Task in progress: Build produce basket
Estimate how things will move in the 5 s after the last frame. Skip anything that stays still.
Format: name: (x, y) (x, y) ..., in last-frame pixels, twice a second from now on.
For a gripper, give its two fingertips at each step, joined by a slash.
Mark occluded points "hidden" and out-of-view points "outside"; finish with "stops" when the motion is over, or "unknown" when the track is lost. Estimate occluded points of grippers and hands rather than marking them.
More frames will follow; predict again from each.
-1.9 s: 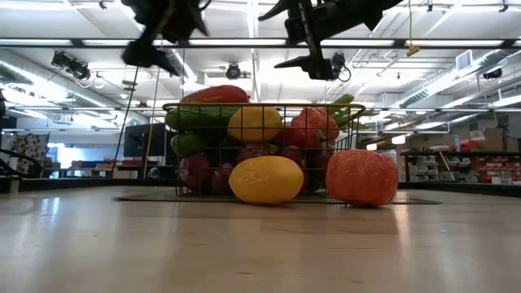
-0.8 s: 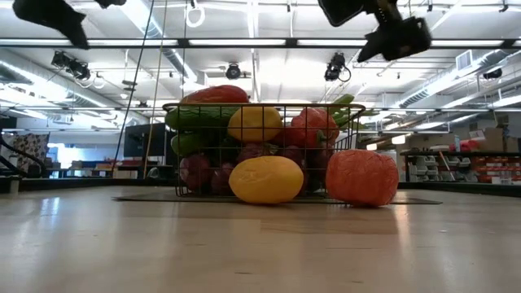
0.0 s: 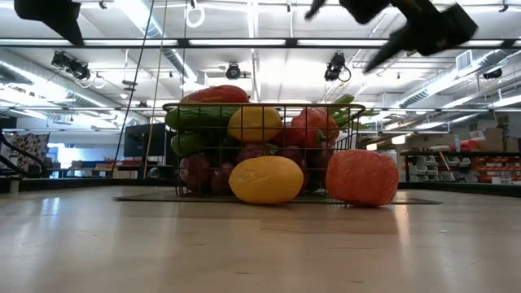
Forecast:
red bell pepper: (362, 177) (362, 177) (362, 177) (365, 177) (385, 178) (426, 179) (468, 180) (485, 181) stops
robot's left gripper: (77, 43)/outside (52, 33)/outside (54, 34)/outside (53, 34)/outside (53, 34)/outside (65, 39)/outside stops
robot's right gripper: (311, 18)/(365, 71) (357, 111)/(418, 140) (349, 131)/(409, 150) (338, 156)/(396, 176) (334, 171)/(391, 195) (359, 172)/(410, 195) (383, 145)/(427, 170) (434, 39)/(479, 79) outside outside outside

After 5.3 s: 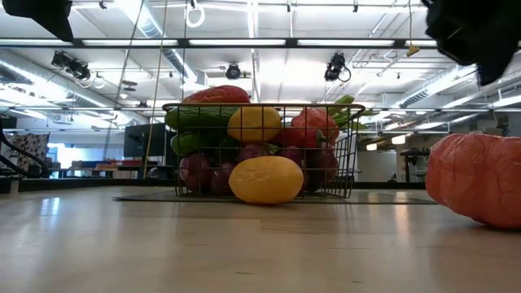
red bell pepper: (485, 181) (487, 181) (462, 182) (427, 179) (394, 165) (313, 78) (291, 72) (283, 77) (283, 86) (283, 95) (283, 103)
robot's right gripper: (493, 86)/outside (466, 146)/outside (446, 156)/outside (390, 164)/(462, 208) (370, 168)/(431, 204) (285, 60)/(330, 114) (272, 55)/(300, 95) (267, 59)/(293, 98) (261, 42)/(283, 87) outside/(271, 46) outside/(269, 18)

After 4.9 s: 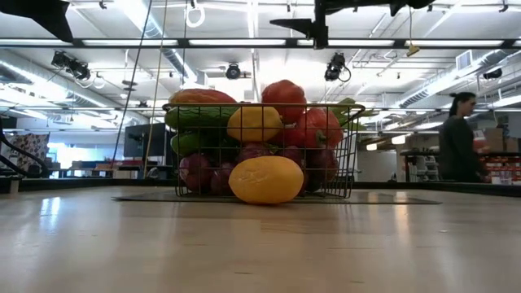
robot's left gripper: (67, 41)/outside (80, 43)/outside (80, 42)/outside (78, 44)/outside (79, 44)/outside (79, 43)/outside (79, 43)/outside (81, 41)/outside (79, 41)/outside (79, 41)/outside (71, 39)/outside
robot's right gripper: outside/(270, 21) outside/(268, 1) outside/(273, 18) outside/(285, 36) (243, 48)/(295, 92) (250, 107)/(307, 135) (240, 130)/(298, 150) (237, 138)/(292, 156) (235, 84)/(290, 112) (259, 122)/(314, 138) (257, 133)/(312, 151)

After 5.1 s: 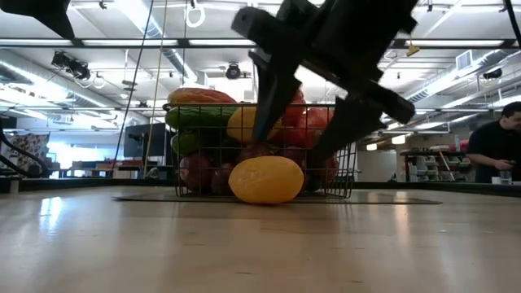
yellow mango: (266, 180) (261, 181) (256, 181) (244, 83) (256, 20) (284, 45) (282, 68) (304, 102) (310, 110) stops
robot's left gripper: (69, 38)/outside (53, 31)/outside (47, 30)/outside (47, 30)/outside (55, 32)/outside (60, 33)/outside (61, 33)/outside (65, 34)/outside (53, 35)/outside outside outside
robot's right gripper: (256, 140)/(311, 160) (239, 156)/(290, 177) (248, 168)/(281, 181) (219, 88)/(254, 114) (287, 9)/(310, 18) (295, 41)/(304, 42) (291, 63)/(290, 64) (303, 68)/(305, 72) (292, 49)/(300, 61) outside/(265, 14) outside

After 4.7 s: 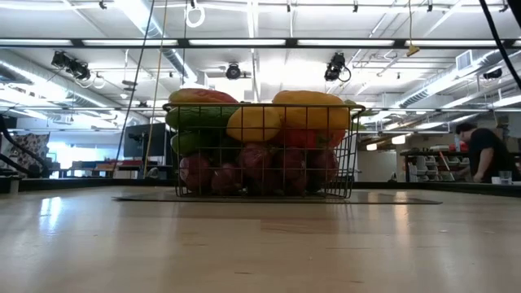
light green pear: hidden hidden hidden hidden (85, 43) (203, 37) (214, 80) (214, 93) (212, 95) hidden hidden
robot's left gripper: outside outside outside outside (82, 77)/(99, 35) (210, 52)/(227, 20) (209, 97)/(232, 81) (208, 106)/(231, 92) (207, 107)/(229, 94) (206, 108)/(228, 96) (167, 104)/(187, 90)
robot's right gripper: outside outside outside outside outside outside outside/(304, 22) (264, 18)/(300, 35) (245, 6)/(287, 31) outside/(277, 23) outside/(278, 22)

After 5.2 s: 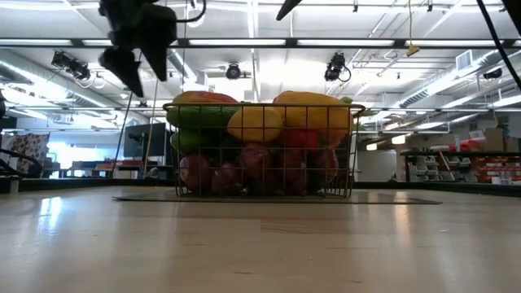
dark green avocado: hidden hidden hidden hidden hidden hidden hidden hidden hidden (118, 62) (202, 50)
robot's left gripper: (144, 98)/(166, 82) (46, 83)/(84, 74) outside outside outside outside outside outside outside (77, 100)/(75, 89) (229, 57)/(239, 38)
robot's right gripper: outside/(278, 19) outside/(275, 13) outside/(272, 13) outside/(272, 12) outside/(271, 11) outside/(271, 11) outside/(271, 12) outside/(271, 13) outside/(270, 16) (274, 4)/(307, 23) outside/(319, 6)

